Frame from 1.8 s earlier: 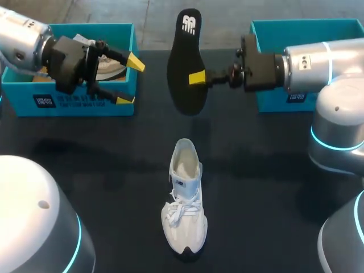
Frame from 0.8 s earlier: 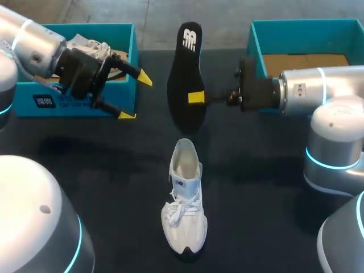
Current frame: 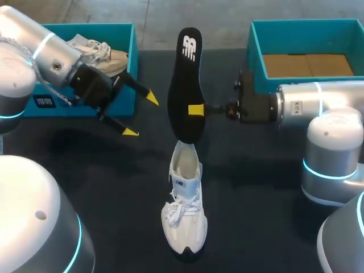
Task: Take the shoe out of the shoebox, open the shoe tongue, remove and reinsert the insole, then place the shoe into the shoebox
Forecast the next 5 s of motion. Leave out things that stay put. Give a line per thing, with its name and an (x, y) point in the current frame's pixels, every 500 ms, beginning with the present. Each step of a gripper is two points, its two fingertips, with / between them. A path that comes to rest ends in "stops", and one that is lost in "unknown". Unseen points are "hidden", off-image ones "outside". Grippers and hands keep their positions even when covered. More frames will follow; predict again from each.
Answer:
black insole: (187, 89) (187, 92) (187, 94) (185, 98) (185, 102) (185, 107) (185, 111) (184, 113) (182, 113) (178, 114) (177, 117)
robot's left gripper: (156, 106)/(138, 133) (159, 106)/(141, 132) (164, 113)/(146, 139) (167, 119)/(148, 144) (169, 127)/(150, 150) (171, 127)/(151, 150) (172, 130)/(152, 153) (174, 133)/(155, 157) stops
robot's right gripper: (189, 110)/(189, 110) (188, 113)/(188, 113) (188, 116)/(189, 116) (187, 121)/(187, 121) (186, 126)/(186, 126) (186, 132)/(186, 131) (186, 133)/(186, 133) (186, 135)/(186, 135) (184, 134)/(184, 134) (180, 135)/(180, 135) (178, 138)/(178, 137)

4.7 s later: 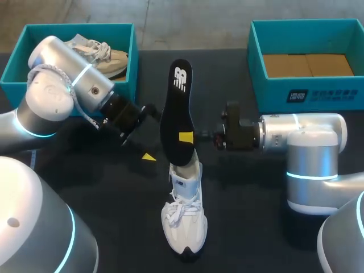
black insole: (177, 115) (177, 118) (176, 121) (176, 123) (176, 129) (176, 125) (176, 118) (179, 114) (183, 112) (187, 113) (189, 114)
robot's right gripper: (179, 136)/(179, 136) (178, 138)/(178, 137) (176, 140)/(176, 140) (175, 144)/(176, 144) (175, 150)/(176, 149) (176, 146)/(176, 146) (176, 140)/(176, 139) (178, 135)/(179, 135) (183, 132)/(183, 132) (188, 132)/(188, 132) (190, 134)/(190, 134)

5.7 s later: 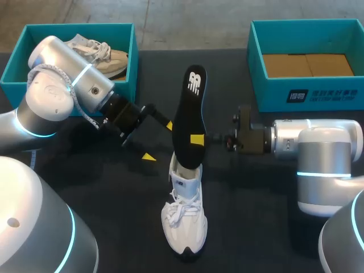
black insole: (190, 119) (188, 119) (186, 119) (184, 119) (184, 122) (184, 125) (184, 126) (185, 128) (185, 131) (185, 134) (184, 135)
robot's right gripper: (191, 139)/(191, 139) (191, 143)/(191, 142) (188, 141)/(188, 141) (185, 140)/(185, 139) (184, 141)/(184, 140) (184, 144)/(184, 144) (186, 144)/(186, 144) (186, 146)/(186, 146) (184, 149)/(184, 149) (185, 152)/(185, 151) (184, 154)/(184, 154)

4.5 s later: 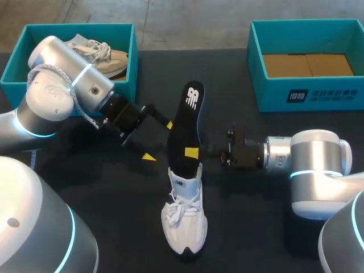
black insole: (185, 134) (184, 135) (184, 138) (184, 141) (183, 145) (182, 148) (181, 147) (180, 145) stops
robot's right gripper: (185, 152)/(185, 151) (184, 154)/(184, 154) (185, 157)/(185, 156) (185, 160)/(185, 160) (183, 166)/(184, 166) (183, 170)/(183, 170) (182, 169)/(182, 169) (181, 168)/(181, 167) (181, 167)/(181, 165) (180, 165)/(180, 163) (180, 164)/(181, 161)

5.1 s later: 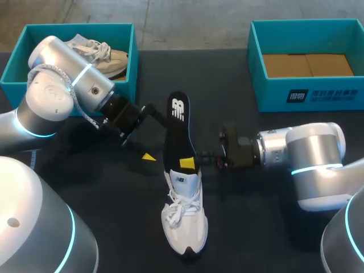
black insole: (179, 143) (181, 143) (181, 143) (180, 142) (181, 142) (182, 145) (183, 150) (184, 155) (184, 158) stops
robot's right gripper: (180, 163)/(180, 160) (177, 159)/(177, 156) (176, 155)/(176, 151) (173, 151)/(173, 148) (173, 149)/(173, 149) (174, 153)/(174, 152) (176, 158)/(176, 158) (176, 164)/(176, 163) (177, 169)/(177, 168) (176, 169)/(176, 168) (175, 165)/(176, 161)

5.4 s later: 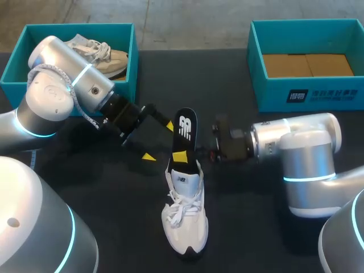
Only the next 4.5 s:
black insole: (184, 159) (184, 159) (184, 159) (183, 160) (183, 162) (183, 163) (183, 163) (184, 162) (184, 163) (185, 167)
robot's right gripper: (173, 157)/(174, 154) (172, 152)/(173, 148) (172, 147)/(173, 145) (172, 146)/(172, 146) (173, 150)/(173, 149) (173, 149)/(173, 149) (174, 150)/(175, 148) (173, 154)/(174, 153) (174, 156)/(174, 156) (174, 161)/(175, 161)

